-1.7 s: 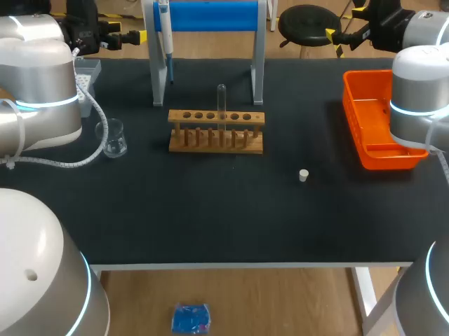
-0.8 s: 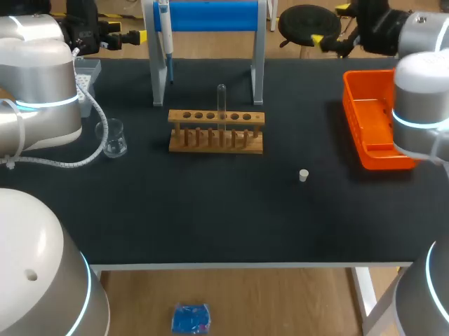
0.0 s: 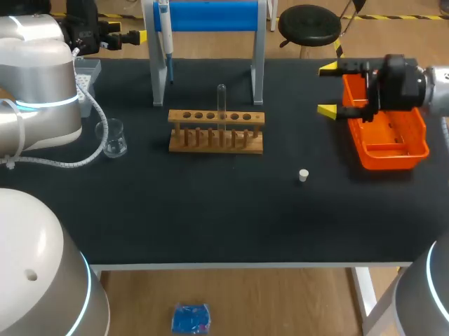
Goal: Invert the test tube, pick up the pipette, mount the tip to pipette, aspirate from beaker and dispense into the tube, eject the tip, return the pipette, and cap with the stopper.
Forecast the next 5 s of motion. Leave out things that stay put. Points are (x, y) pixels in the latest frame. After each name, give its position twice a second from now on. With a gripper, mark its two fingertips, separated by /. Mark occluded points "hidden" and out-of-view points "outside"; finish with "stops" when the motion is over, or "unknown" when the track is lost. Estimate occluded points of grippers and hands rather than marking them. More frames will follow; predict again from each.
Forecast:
robot's left gripper: (121, 26)/(144, 33) (148, 37)/(167, 56) (142, 65)/(159, 86) (160, 80)/(172, 105) stops
robot's right gripper: (315, 106)/(316, 74) (317, 104)/(315, 72) (317, 104)/(315, 72) (317, 104)/(315, 72) (305, 113)/(301, 81) (259, 119)/(253, 93) (233, 111)/(228, 87) (219, 115)/(213, 93) (214, 109)/(212, 100) (212, 104)/(211, 99) (212, 96)/(211, 91)

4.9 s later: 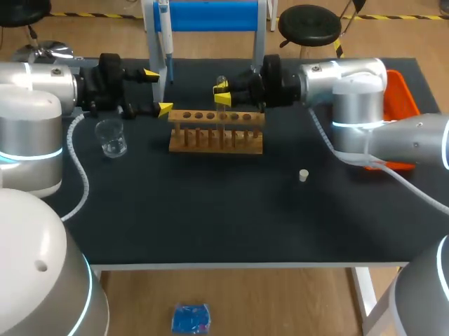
clear glass test tube: (221, 107) (222, 101) (222, 95) (228, 88) (232, 84) (234, 85) (235, 87) stops
robot's right gripper: (212, 97)/(211, 92) (213, 90)/(212, 85) (214, 83)/(213, 78) (218, 74)/(217, 69) (222, 69)/(221, 63) (224, 68)/(223, 64) (221, 63)/(220, 64) (221, 62)/(221, 66) (223, 64)/(222, 70) (221, 65)/(221, 72) (221, 67)/(221, 74)

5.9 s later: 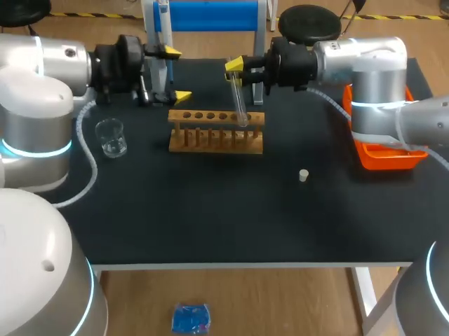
robot's left gripper: (181, 57)/(189, 92) (191, 67)/(195, 109) (203, 66)/(204, 106) (231, 89)/(222, 116) (241, 94)/(236, 121) (250, 94)/(246, 121) (254, 92)/(248, 119) (253, 89)/(249, 120) (252, 101)/(251, 110) stops
robot's right gripper: (223, 69)/(223, 75) (223, 69)/(223, 75) (223, 69)/(223, 76) (223, 69)/(223, 76) (223, 69)/(223, 76) (223, 69)/(223, 76) (223, 69)/(223, 76) (223, 69)/(223, 76) (223, 69)/(223, 75) (223, 58)/(222, 85) (228, 58)/(226, 83)

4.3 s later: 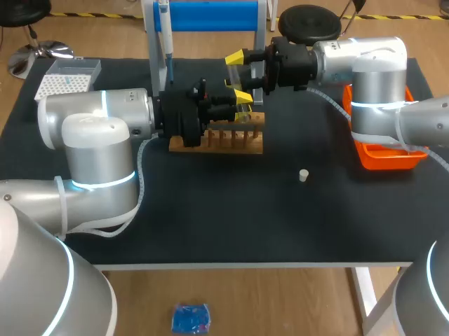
clear glass test tube: (238, 90) (238, 90) (238, 90) (238, 90) (238, 90) (238, 90) (238, 90) (236, 86) (235, 76) (227, 73) (215, 80)
robot's left gripper: (252, 102)/(251, 109) (252, 102)/(251, 109) (252, 102)/(251, 109) (252, 102)/(251, 109) (252, 102)/(251, 109) (252, 102)/(251, 109) (252, 102)/(251, 109) (250, 100)/(250, 107) (248, 67)/(248, 77) (242, 63)/(242, 73) (229, 59)/(230, 67)
robot's right gripper: (223, 63)/(222, 81) (223, 57)/(222, 86) (250, 67)/(246, 83) (253, 76)/(252, 74) (264, 110)/(263, 90) (270, 118)/(262, 89) (267, 120)/(262, 92) (270, 121)/(267, 93) stops

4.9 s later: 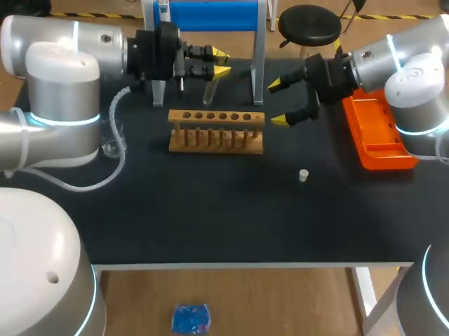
clear glass test tube: (215, 80) (216, 81) (217, 81) (218, 83) (219, 84) (220, 85) (220, 86) (220, 88) (220, 90) (220, 93) (220, 97)
robot's left gripper: (229, 59)/(230, 68) (228, 57)/(230, 63) (226, 47)/(230, 52) (223, 44)/(225, 49) (223, 50)/(226, 54) (226, 56)/(228, 61) (226, 57)/(228, 61) (226, 63)/(228, 67) (227, 67)/(229, 72) (226, 73)/(228, 78) (226, 77)/(229, 81)

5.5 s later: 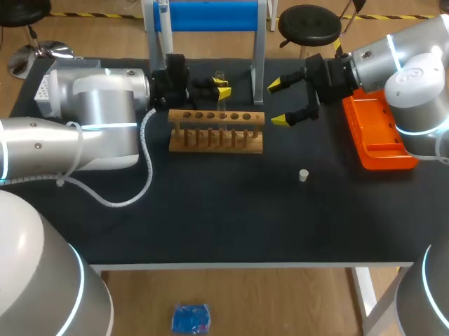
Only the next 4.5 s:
robot's left gripper: (228, 85)/(230, 89) (228, 86)/(230, 90) (227, 85)/(232, 94) (220, 78)/(231, 97) (197, 67)/(210, 87) (157, 64)/(175, 84) (147, 60)/(166, 81) (77, 54)/(101, 72) (42, 64)/(69, 76) (40, 69)/(69, 79)

